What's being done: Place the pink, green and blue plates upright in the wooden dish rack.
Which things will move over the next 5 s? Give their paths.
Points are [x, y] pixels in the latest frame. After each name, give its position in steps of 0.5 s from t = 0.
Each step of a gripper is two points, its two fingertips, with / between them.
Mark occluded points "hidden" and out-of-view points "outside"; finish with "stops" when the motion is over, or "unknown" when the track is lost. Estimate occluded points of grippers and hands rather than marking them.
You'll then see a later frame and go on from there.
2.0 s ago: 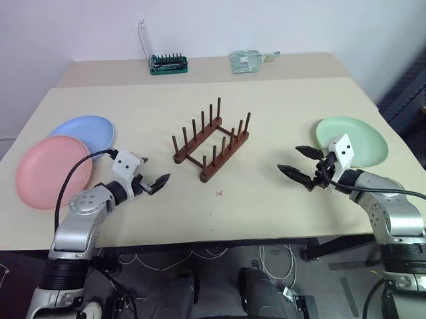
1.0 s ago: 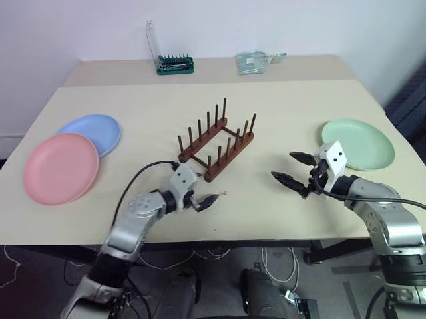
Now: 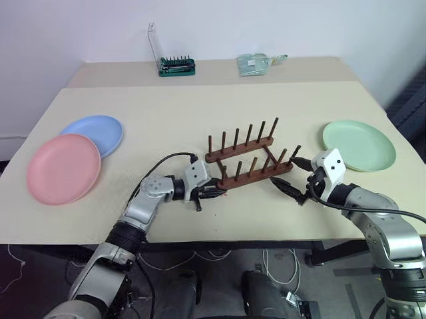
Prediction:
wooden dish rack: [250, 158] [243, 157] [248, 156] [244, 140] [242, 134] stops
pink plate: [57, 173] [57, 173] [57, 173] [57, 173] [57, 173] [57, 173] [57, 173] [57, 173] [57, 173] [57, 173] [67, 170]
left gripper: [222, 180]/[227, 191] [206, 176]/[214, 192] [215, 195]/[218, 198] [213, 164]/[215, 167] [203, 153]/[205, 155] [206, 159]/[208, 161] [202, 150]/[204, 152] [178, 176]/[180, 178] [68, 175]/[72, 170] [34, 193]/[40, 184] [39, 197]/[42, 192]
right gripper: [270, 177]/[290, 158] [279, 184]/[293, 170] [281, 180]/[284, 177] [273, 163]/[276, 161] [271, 156]/[274, 154] [271, 156]/[274, 154] [268, 156]/[271, 154] [264, 159]/[266, 157] [253, 158]/[255, 156] [246, 158]/[248, 156] [246, 160]/[248, 158]

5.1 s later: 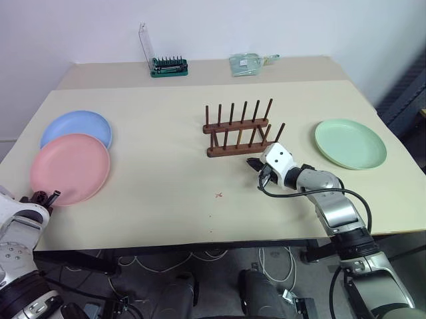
pink plate: [70, 169] [111, 112] [194, 57] [209, 69] [221, 69] [263, 60] [277, 68] [285, 77] [287, 99] [292, 105] [292, 105]
green plate: [351, 142] [351, 142] [351, 142] [351, 142] [351, 142] [351, 142] [351, 142] [351, 142] [351, 142] [351, 142] [355, 132]
left gripper: [40, 196]/[42, 192] [69, 123]/[72, 120] [148, 57]/[151, 54] [165, 66]/[169, 64] [162, 69]/[168, 67] [126, 95]/[144, 92] [156, 137]/[173, 139] [179, 154]/[193, 160] [190, 159]/[204, 167] [204, 165]/[219, 175] [213, 167]/[227, 177]
right gripper: [246, 161]/[248, 158] [235, 156]/[245, 139] [220, 95]/[217, 129] [221, 94]/[222, 119] [229, 101]/[232, 104] [262, 89]/[268, 86] [275, 87]/[282, 84] [283, 88]/[289, 86] [290, 97]/[298, 95] [313, 90]/[334, 85] [323, 127]/[350, 114]

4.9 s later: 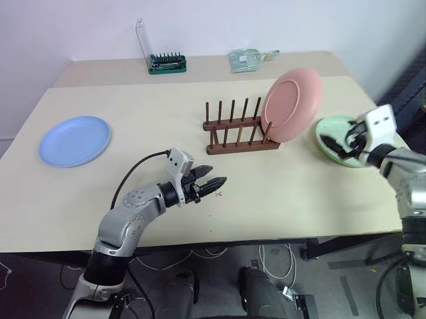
green plate: [351, 142] [370, 93] [388, 43] [340, 22] [267, 67] [253, 90] [249, 105] stops
blue plate: [75, 140] [75, 140] [75, 140] [75, 140] [75, 140] [75, 140] [75, 140] [76, 140] [81, 138] [95, 126] [181, 58]
left gripper: [213, 167]/[227, 177] [214, 167]/[228, 177] [216, 166]/[230, 176] [217, 166]/[231, 176] [217, 164]/[232, 174] [217, 164]/[231, 174] [203, 156]/[219, 163] [132, 127]/[155, 125] [67, 156]/[73, 147] [75, 151]/[77, 147] [146, 78]/[149, 75]
right gripper: [320, 136]/[347, 122] [337, 94]/[359, 85] [353, 52]/[370, 49] [328, 25]/[346, 25] [266, 57]/[275, 57] [256, 70]/[262, 69] [248, 65]/[262, 58] [233, 83]/[259, 49] [202, 131]/[217, 92] [204, 136]/[219, 99] [202, 126]/[216, 87]

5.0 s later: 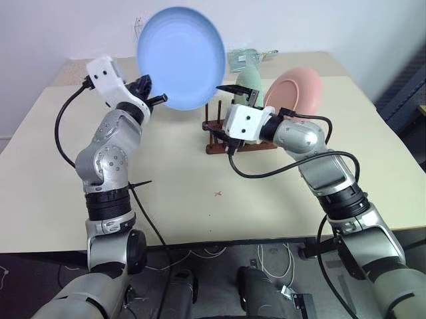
pink plate: [292, 105] [292, 105] [292, 105] [292, 105] [292, 105] [292, 105] [292, 105] [292, 105] [292, 105] [288, 104] [280, 103]
blue plate: [181, 58] [202, 49] [212, 44] [208, 42] [188, 39] [212, 74] [218, 91] [217, 106] stops
left gripper: [146, 78]/[149, 75] [161, 66]/[165, 64] [168, 56]/[173, 54] [69, 31]/[77, 25] [164, 141]/[178, 145] [185, 152]/[198, 159] [190, 154]/[203, 162] [192, 156]/[205, 164] [201, 159]/[213, 168] [210, 162]/[222, 171] [196, 158]/[208, 167]
right gripper: [202, 126]/[216, 87] [206, 115]/[208, 88] [209, 95]/[206, 90] [203, 94]/[200, 87] [178, 49]/[200, 47] [207, 61]/[217, 60] [212, 70]/[220, 68] [214, 45]/[232, 43] [266, 46]/[286, 43] [322, 94]/[326, 91] [307, 111]/[310, 107]

